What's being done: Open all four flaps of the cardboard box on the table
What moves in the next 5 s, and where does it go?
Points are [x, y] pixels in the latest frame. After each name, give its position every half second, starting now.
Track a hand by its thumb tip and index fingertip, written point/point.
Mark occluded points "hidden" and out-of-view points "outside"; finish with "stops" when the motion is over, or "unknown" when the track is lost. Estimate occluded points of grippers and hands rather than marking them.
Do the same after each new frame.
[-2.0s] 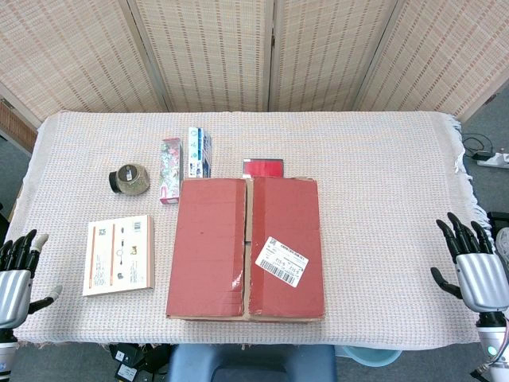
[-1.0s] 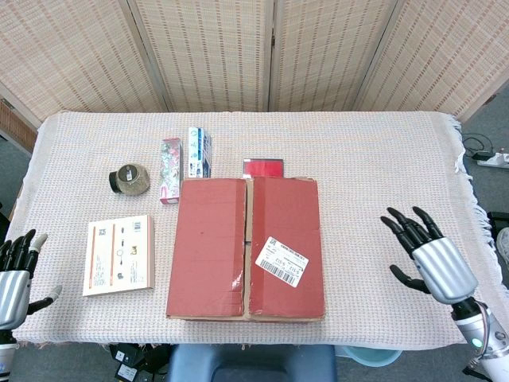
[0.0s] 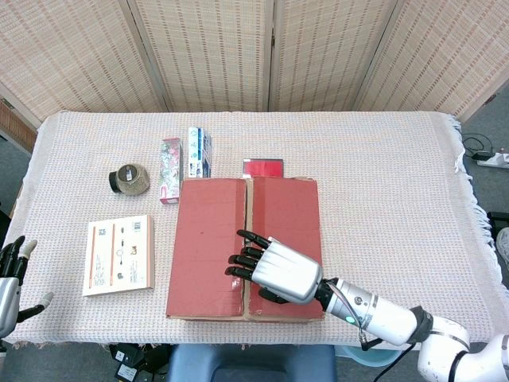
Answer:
left hand: [51, 294]/[35, 242] [49, 297]/[33, 244] [52, 296]/[36, 243] [60, 298]/[39, 244] [62, 296]/[41, 243] [66, 290]/[45, 237] [88, 279]/[73, 223] [125, 274]/[123, 214] [181, 298]/[205, 239] [237, 314]/[263, 268] [250, 310]/[265, 268]
right hand: [260, 293]/[226, 272] [251, 294]/[224, 278] [248, 305]/[227, 279] [242, 327]/[225, 285] [250, 320]/[240, 282] [270, 312]/[266, 270] [321, 297]/[323, 253] [366, 288]/[373, 249] [385, 281]/[393, 244] [391, 277]/[401, 243] [395, 274]/[405, 242]

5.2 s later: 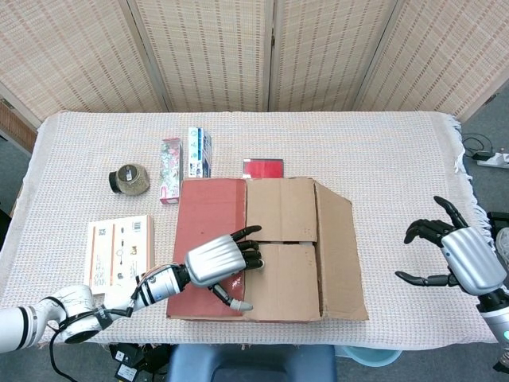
left hand: [251, 307]/[262, 266] [245, 305]/[251, 264] [229, 300]/[234, 256] [202, 290]/[206, 248] [165, 261]/[168, 225] [135, 238]/[136, 209] [144, 246]/[144, 205] [147, 259]/[153, 209] [144, 263]/[154, 214] stops
right hand: [397, 273]/[406, 241] [401, 273]/[411, 242] [406, 272]/[416, 240] [407, 271]/[417, 239] [408, 270]/[418, 238] [395, 272]/[404, 237] [349, 264]/[344, 210] [305, 253]/[287, 193] [287, 247]/[266, 192] [286, 233]/[265, 178] [294, 202]/[278, 141]

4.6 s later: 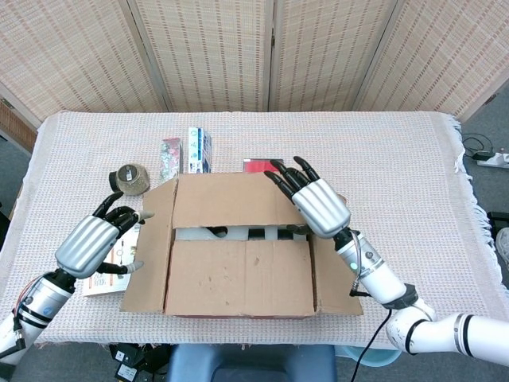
left hand: [142, 263]/[153, 214] [142, 264]/[154, 215] [149, 266]/[161, 218] [157, 268]/[172, 221] [186, 267]/[197, 218] [206, 253]/[218, 222] [216, 263]/[226, 233] [221, 267]/[231, 238] [212, 262]/[232, 238] [177, 274]/[208, 258] [151, 287]/[190, 279]
right hand: [287, 228]/[265, 173] [297, 193]/[282, 130] [299, 161]/[289, 95] [302, 134]/[296, 65] [321, 135]/[318, 65] [349, 166]/[349, 99] [364, 181]/[366, 115] [370, 179]/[374, 115] [380, 176]/[391, 110] [383, 177]/[395, 111] [386, 178]/[400, 112]

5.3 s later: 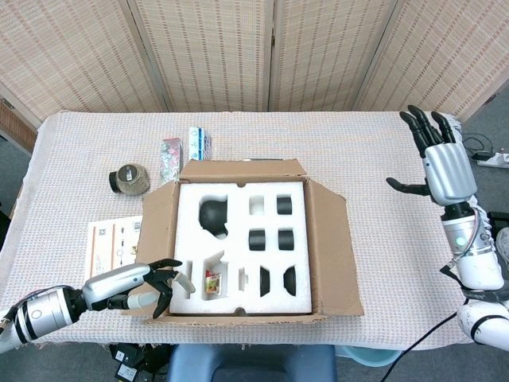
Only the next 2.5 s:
left hand: [157, 296]/[193, 290] [159, 303]/[193, 301] [157, 301]/[195, 298] [146, 268]/[167, 241] [118, 251]/[118, 204] [93, 251]/[88, 206]
right hand: [387, 179]/[401, 113] [388, 181]/[402, 115] [391, 181]/[406, 115] [401, 196]/[413, 132] [420, 226]/[433, 166] [434, 246]/[453, 188]

